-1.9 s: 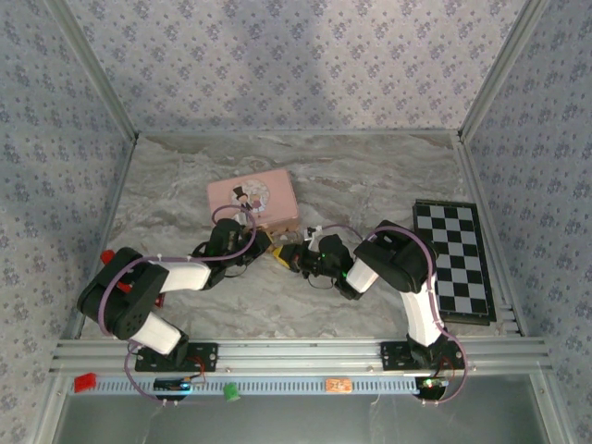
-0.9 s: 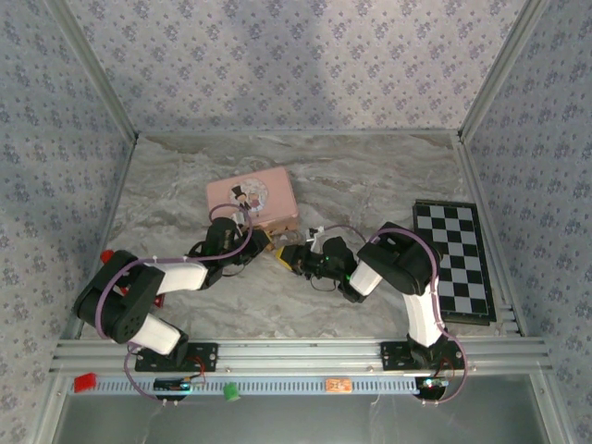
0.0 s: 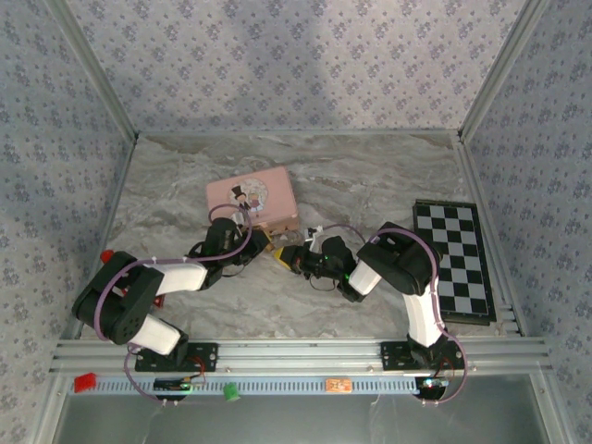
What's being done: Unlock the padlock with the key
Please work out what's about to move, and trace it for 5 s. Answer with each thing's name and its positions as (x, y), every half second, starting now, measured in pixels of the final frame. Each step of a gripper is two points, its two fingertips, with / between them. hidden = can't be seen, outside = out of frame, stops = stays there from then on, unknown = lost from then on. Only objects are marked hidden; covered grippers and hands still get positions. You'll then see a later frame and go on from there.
robot's right gripper: (276, 254)/(276, 254) (278, 255)/(278, 255) (279, 253)/(279, 253) (280, 252)/(281, 254) (287, 246)/(291, 252) (291, 243)/(304, 248) (285, 256)/(307, 245) (280, 262)/(299, 242) (278, 273)/(292, 252) (273, 265)/(283, 250) (268, 267)/(274, 256)

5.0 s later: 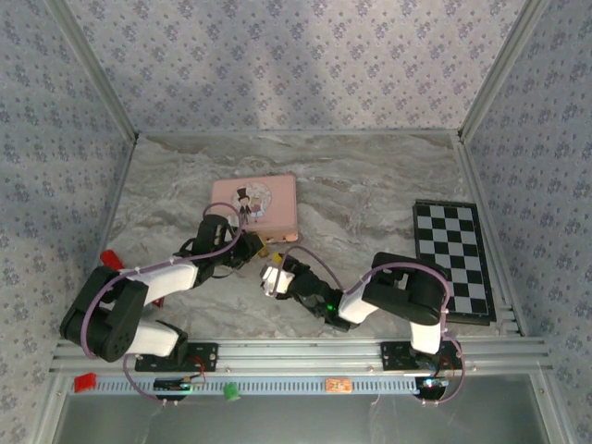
brass padlock: (264, 251) (263, 251) (262, 252) (262, 253) (263, 252) (265, 250) (268, 249) (270, 248) (273, 248) (278, 248) (280, 248)
small silver key: (267, 259) (267, 259) hidden hidden hidden (270, 259) (273, 258) (275, 257) (278, 257) (283, 257) (284, 257)
robot's left gripper: (263, 246)/(264, 245) (262, 247)/(264, 245) (262, 248)/(263, 246) (261, 248)/(263, 246) (263, 248)/(264, 246) (265, 246)/(267, 244) (267, 244)/(268, 243) (267, 245)/(273, 239) (257, 248)/(268, 236) (224, 239)/(243, 228) (194, 241)/(215, 226)
robot's right gripper: (268, 267)/(274, 256) (267, 263)/(271, 256) (266, 262)/(268, 258) (265, 260)/(266, 258) (267, 259)/(268, 258) (269, 259)/(270, 258) (272, 258)/(272, 257) (273, 259)/(273, 259) (278, 260)/(278, 260) (284, 258)/(284, 258) (284, 258)/(284, 258)

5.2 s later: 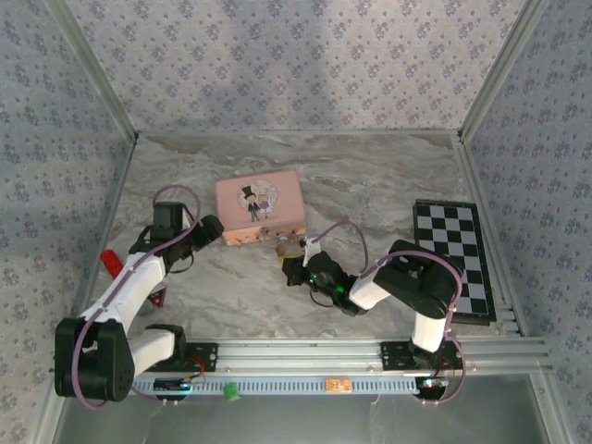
robot's left gripper: (197, 242)/(218, 227) (206, 239)/(226, 225) (216, 229)/(231, 217) (230, 230)/(244, 220) (230, 231)/(244, 221) (236, 233)/(250, 224) stops
robot's right gripper: (284, 259)/(284, 259) (285, 258)/(285, 258) (285, 258)/(285, 258) (286, 259)/(290, 259) (294, 254)/(301, 254) (288, 233)/(294, 233) (286, 241)/(292, 241) (284, 241)/(289, 241) (281, 240)/(284, 240) stops

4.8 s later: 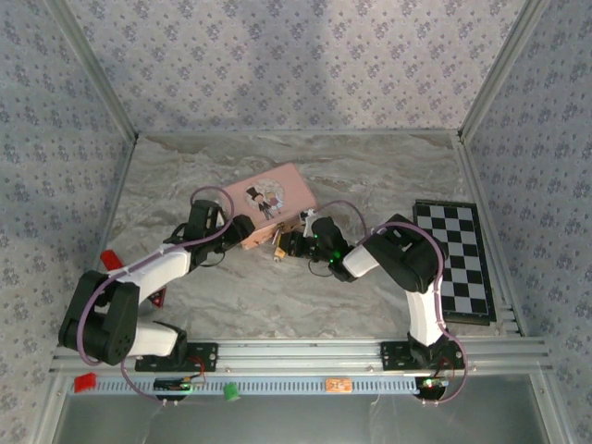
brass padlock: (279, 247) (279, 247) (282, 245) (284, 241) (288, 240) (289, 239) (291, 236) (295, 233) (305, 225) (315, 221) (333, 220)
small silver key: (277, 259) (277, 259) (278, 257) (280, 255) (284, 254) (284, 253) (286, 249) (291, 245) hidden hidden (331, 240)
robot's right gripper: (278, 239)/(280, 240) (279, 239)/(279, 239) (283, 238)/(283, 238) (286, 236)/(286, 236) (290, 237)/(290, 237) (290, 235)/(290, 235) (293, 233)/(293, 233) (298, 228)/(298, 228) (308, 219)/(308, 219) (314, 217)/(314, 217) (333, 214)/(333, 215)

